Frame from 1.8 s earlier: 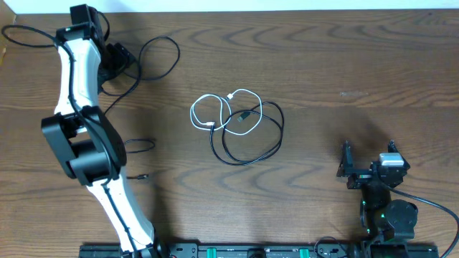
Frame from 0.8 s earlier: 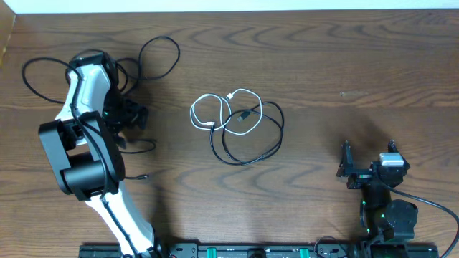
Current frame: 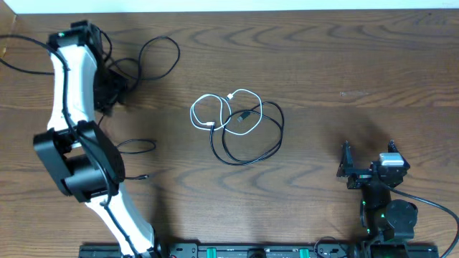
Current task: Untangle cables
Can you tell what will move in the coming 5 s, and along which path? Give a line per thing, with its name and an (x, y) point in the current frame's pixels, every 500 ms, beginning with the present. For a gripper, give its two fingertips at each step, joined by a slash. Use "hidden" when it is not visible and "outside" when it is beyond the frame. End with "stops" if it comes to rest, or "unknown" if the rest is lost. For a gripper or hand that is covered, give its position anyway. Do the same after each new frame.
long black cable: (125, 92) (125, 92) (125, 92) (125, 88) (119, 79) (113, 72) (111, 76) (110, 80) stops
robot's left gripper: (107, 113)/(121, 98) (90, 136)/(117, 107) (122, 155)/(139, 123) (138, 137)/(141, 131) (65, 16)/(66, 15) (68, 74)/(96, 52) (111, 83)/(137, 66) (100, 70)/(111, 63) (69, 98)/(91, 73) (69, 138)/(102, 102) (63, 146)/(79, 108)

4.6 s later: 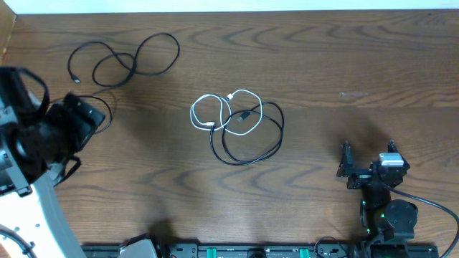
long black cable: (110, 80) (110, 80) (110, 79) (110, 79) (110, 80) (108, 68) (110, 64) (113, 63) (116, 63) (121, 68) (126, 74)
robot's left gripper: (64, 147)/(96, 109) (61, 141)/(74, 103) (61, 96)/(64, 82) (64, 82)/(70, 61) (64, 91)/(69, 76) (46, 60)/(46, 59) (37, 10)/outside (82, 66)/(107, 49) (128, 30)/(151, 20) (114, 73)/(138, 66) (93, 44)/(114, 31)

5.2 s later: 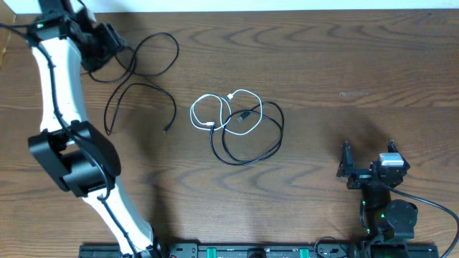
long black cable: (128, 76) (128, 76) (126, 71) (122, 63) (121, 67) (124, 68) (128, 69) (127, 68) (123, 67) (118, 68) (113, 70)
robot's left gripper: (111, 54)/(128, 42) (120, 85)/(141, 76) (125, 72)/(126, 71) (72, 8)/(73, 7) (64, 81)/(83, 62) (51, 19)/outside (129, 64)/(148, 54) (141, 74)/(145, 73) (70, 35)/(71, 34) (37, 80)/(51, 68) (11, 67)/(35, 41)

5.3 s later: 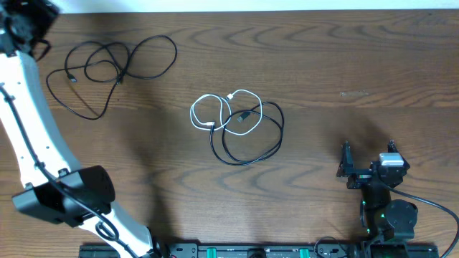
long black cable: (110, 70) (110, 70) (110, 70) (110, 69) (110, 69) (109, 69) (102, 68) (91, 63) stops
robot's left gripper: (31, 26)/outside (150, 56)/(151, 56) (152, 74)/(153, 74) (140, 77)/(141, 76) (126, 62)/(127, 62) (130, 85)/(131, 85) (109, 83)/(110, 82) (71, 71)/(72, 70) (112, 64)/(113, 64) (138, 89)/(139, 89) (135, 83)/(136, 82)

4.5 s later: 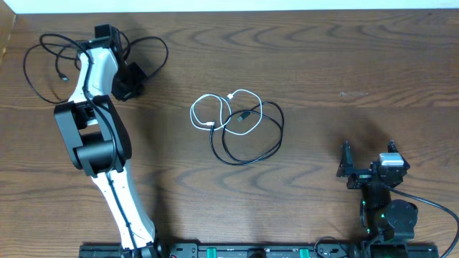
robot's left gripper: (138, 89)/(139, 89) (135, 83)/(136, 82) (116, 69)/(116, 68) (85, 67)/(86, 66) (70, 105)/(71, 105) (71, 98)/(71, 97) (53, 86)/(54, 85) (57, 30)/(59, 27) (176, 83)/(199, 70) (175, 105)/(204, 96) (151, 138)/(187, 131)

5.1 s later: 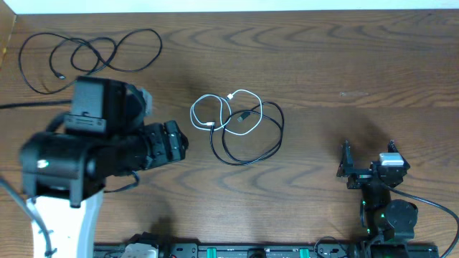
short black cable: (250, 135) (250, 135) (250, 135) (250, 135) (249, 137) (248, 140) (247, 142) (246, 143) (261, 140) (273, 135) (259, 120)
white cable: (223, 113) (223, 113) (223, 113) (223, 113) (223, 113) (223, 114) (222, 115) (220, 117) (237, 124) (253, 132) (250, 134)
robot's left gripper: (152, 147)/(188, 140) (194, 151)/(222, 144) (256, 151)/(283, 157) (265, 152)/(285, 161) (270, 154)/(277, 157) (267, 153)/(280, 158) (266, 152)/(281, 159) (272, 158)/(273, 159) (286, 144)/(287, 145) (273, 117)/(274, 117) (269, 89)/(270, 89)

